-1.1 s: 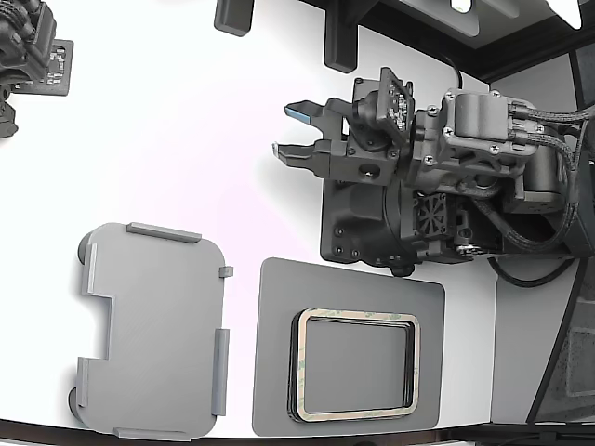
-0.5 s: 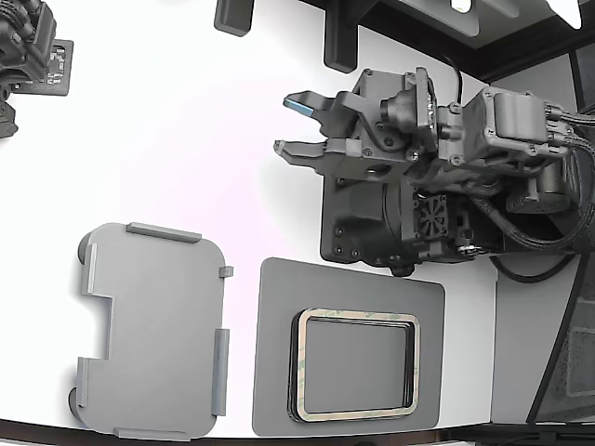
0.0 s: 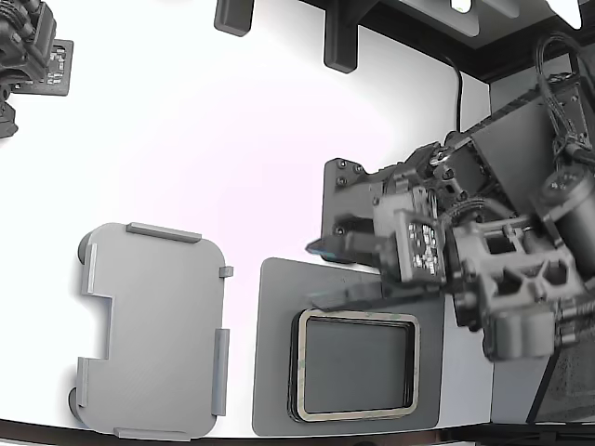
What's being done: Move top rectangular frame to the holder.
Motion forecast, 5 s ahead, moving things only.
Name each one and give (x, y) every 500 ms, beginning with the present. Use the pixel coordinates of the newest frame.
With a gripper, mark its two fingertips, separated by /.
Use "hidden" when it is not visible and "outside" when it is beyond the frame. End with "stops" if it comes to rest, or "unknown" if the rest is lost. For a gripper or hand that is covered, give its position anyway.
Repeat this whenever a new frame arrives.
rectangular frame with beige tape: (359, 364) (359, 364) (359, 364) (359, 364) (359, 364) (359, 364) (359, 364) (359, 364) (353, 381) (295, 378) (201, 334)
right gripper: (307, 248)/(308, 297) (353, 314)/(355, 353) (348, 307)/(346, 339) (346, 304)/(344, 334) (346, 305)/(344, 330) (347, 307)/(345, 325) (346, 309)/(345, 321) (346, 312)/(345, 318) (343, 316)/(342, 324) (310, 308)/(307, 316) (255, 287)/(252, 291)

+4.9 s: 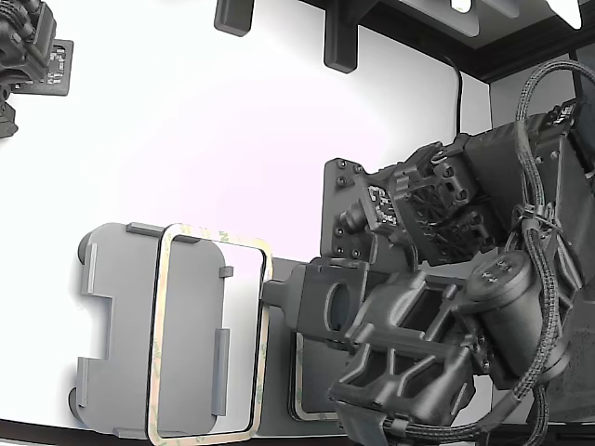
rectangular frame with beige tape: (211, 336) (163, 325) (157, 338) (157, 333) stops
right gripper: (264, 289)/(261, 294) (218, 278)/(215, 281) (210, 291)/(206, 294) (210, 289)/(208, 292) (208, 290)/(205, 293) (209, 290)/(206, 293) (210, 291)/(207, 293) (211, 290)/(202, 291) (229, 235)/(210, 247) (271, 135)/(254, 171) (297, 107)/(285, 151)

